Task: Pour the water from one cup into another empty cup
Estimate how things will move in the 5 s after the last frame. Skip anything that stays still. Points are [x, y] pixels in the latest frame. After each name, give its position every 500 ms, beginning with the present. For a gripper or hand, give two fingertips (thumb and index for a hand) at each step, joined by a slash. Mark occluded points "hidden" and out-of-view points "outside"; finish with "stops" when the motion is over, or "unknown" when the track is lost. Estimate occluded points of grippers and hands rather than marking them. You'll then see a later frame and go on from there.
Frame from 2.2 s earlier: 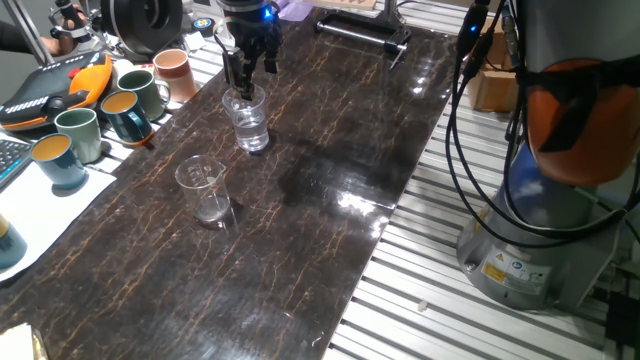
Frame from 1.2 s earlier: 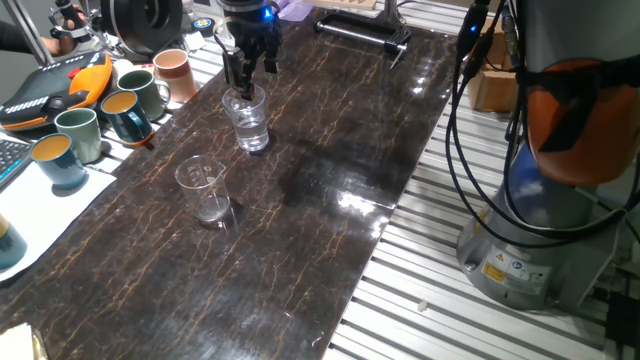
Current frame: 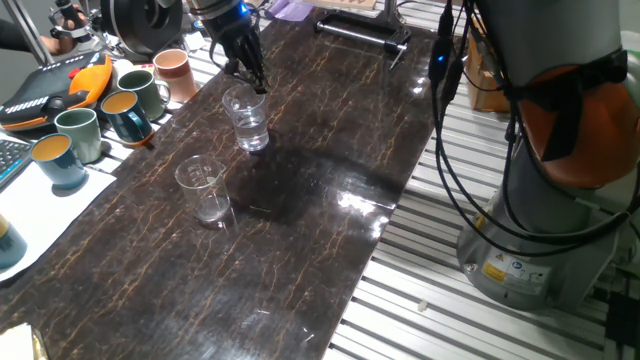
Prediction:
human hand: [70, 36]/[81, 16] [70, 36]/[81, 16] [70, 35]/[81, 15] [69, 31]/[80, 13] [49, 20]/[54, 6] [37, 13]/[39, 3] [33, 9]/[36, 1] [35, 9]/[38, 1] [38, 11]/[41, 2] [41, 14]/[44, 2] [44, 16]/[46, 4]
gripper: [263, 89]/[263, 89] [263, 90]/[263, 90] [263, 89]/[263, 89] [263, 90]/[263, 90] [262, 90]/[262, 90] [261, 87]/[261, 87] [252, 71]/[252, 71] [246, 70]/[249, 67] [242, 77]/[251, 65] [241, 86]/[251, 75] [242, 92]/[250, 82]

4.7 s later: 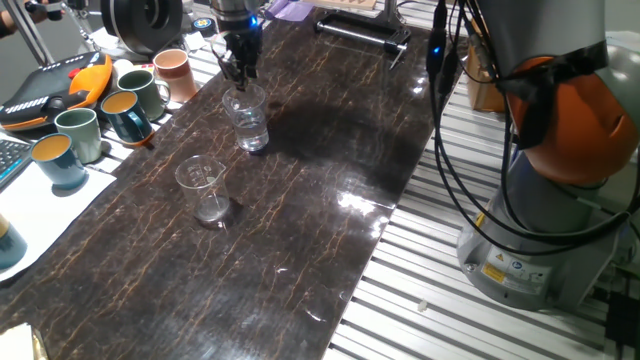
gripper: [242, 89]/[251, 78] [243, 94]/[251, 85] [246, 98]/[252, 90] [247, 96]/[251, 92] [248, 96]/[250, 93] [249, 95]/[250, 94] [249, 95]/[249, 94] [249, 95]/[249, 94] [247, 93]/[248, 92] [247, 90]/[247, 90] [244, 84]/[244, 83]

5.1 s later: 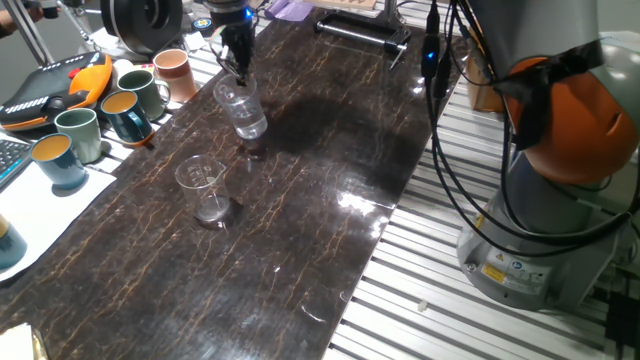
clear plastic cup: [241, 106] [232, 101] [227, 100] [225, 103] [225, 105] [226, 107] [226, 106] [225, 106] [223, 107] [222, 107] [219, 110]
gripper: [243, 83]/[244, 83] [234, 77]/[234, 76] [228, 75]/[228, 74] [224, 76]/[225, 75] [225, 79]/[225, 78] [225, 81]/[226, 80] [225, 81]/[226, 80] [225, 80]/[226, 79] [226, 80]/[226, 79] [220, 84]/[220, 83] [213, 85]/[214, 83]

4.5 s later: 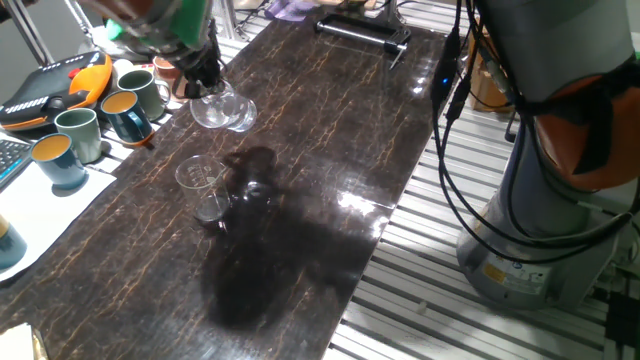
clear plastic cup: [222, 107] [219, 110] [216, 113] [213, 116] [213, 118] stops
gripper: [219, 84]/[219, 83] [213, 85]/[213, 84] [209, 89]/[209, 87] [207, 93]/[207, 92] [206, 94]/[206, 92] [205, 96]/[205, 94] [204, 98]/[204, 96] [203, 98]/[203, 97] [202, 100]/[202, 98] stops

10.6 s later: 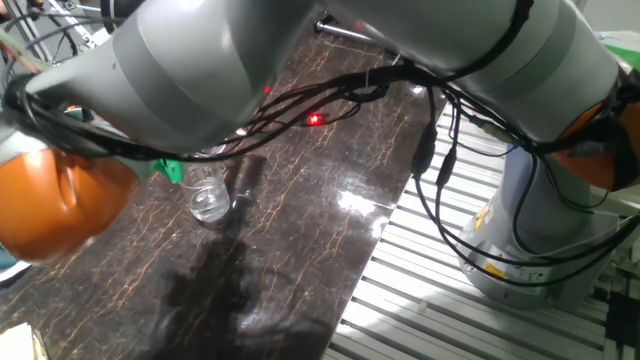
clear plastic cup: [214, 129] [215, 127] [216, 128] [217, 129] [221, 124] [228, 125] [237, 127] [245, 128] [251, 126] stops
human hand: outside outside outside outside outside outside [48, 8]/[47, 0] [54, 7]/[52, 0] [59, 7]/[56, 0] stops
gripper: [201, 108]/[201, 107] [201, 109]/[201, 108] [202, 107]/[202, 106] [207, 106]/[207, 105] [215, 103]/[216, 102] [225, 102]/[225, 101] [235, 105]/[235, 104] [245, 107]/[245, 106] [251, 104]/[252, 103] stops

